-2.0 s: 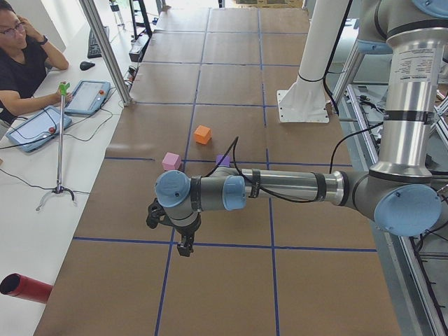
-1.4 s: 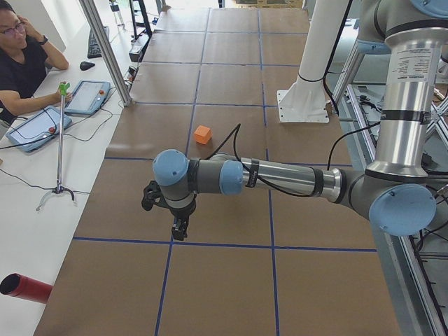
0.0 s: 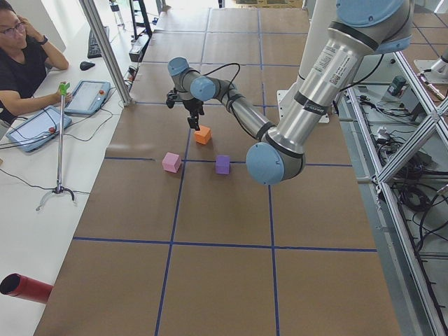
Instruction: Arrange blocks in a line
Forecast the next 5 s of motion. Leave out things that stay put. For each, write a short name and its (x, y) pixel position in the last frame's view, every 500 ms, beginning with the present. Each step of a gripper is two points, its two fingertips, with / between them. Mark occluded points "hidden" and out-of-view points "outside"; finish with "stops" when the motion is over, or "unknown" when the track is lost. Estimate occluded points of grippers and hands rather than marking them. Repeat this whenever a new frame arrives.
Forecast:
orange cube: (202, 134) (202, 134) (202, 134) (202, 134) (202, 134) (203, 134) (202, 130) (198, 118) (192, 128) (184, 147) (184, 153)
black robot gripper: (194, 129)/(197, 127) (196, 132)/(199, 129) (198, 135)/(201, 130) (199, 138)/(203, 131) (200, 138)/(204, 131) (201, 138)/(204, 131) (200, 134)/(203, 127) (196, 123)/(200, 115) (190, 133)/(193, 125) (181, 152)/(186, 144) (182, 159)/(186, 150)

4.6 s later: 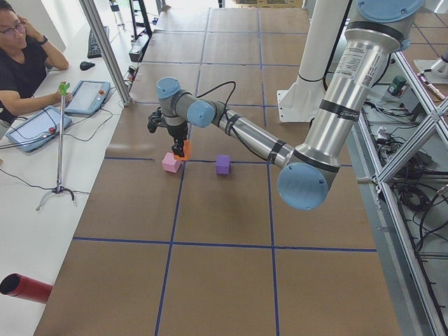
orange cube: (183, 150) (185, 153) (187, 156) (190, 158) (192, 160) stops
black robot gripper: (180, 156)/(184, 148) (182, 159)/(186, 151) (185, 162)/(189, 153) (187, 164)/(191, 155) (190, 166)/(194, 157) (192, 168)/(196, 159) (191, 170)/(196, 158) (191, 170)/(196, 158) (191, 170)/(196, 158) (190, 168)/(194, 157) (183, 168)/(188, 158)

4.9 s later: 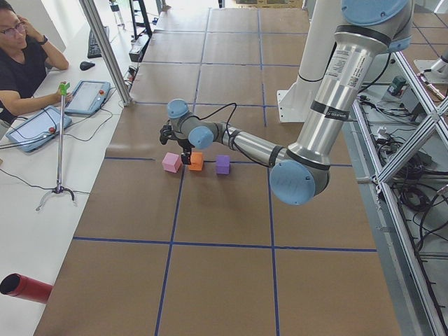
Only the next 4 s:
black robot gripper: (186, 165)/(190, 153) (176, 179)/(181, 169) (166, 194)/(171, 186) (169, 217)/(174, 211) (181, 248)/(186, 242) (187, 256)/(190, 250) (188, 253)/(191, 248) stops

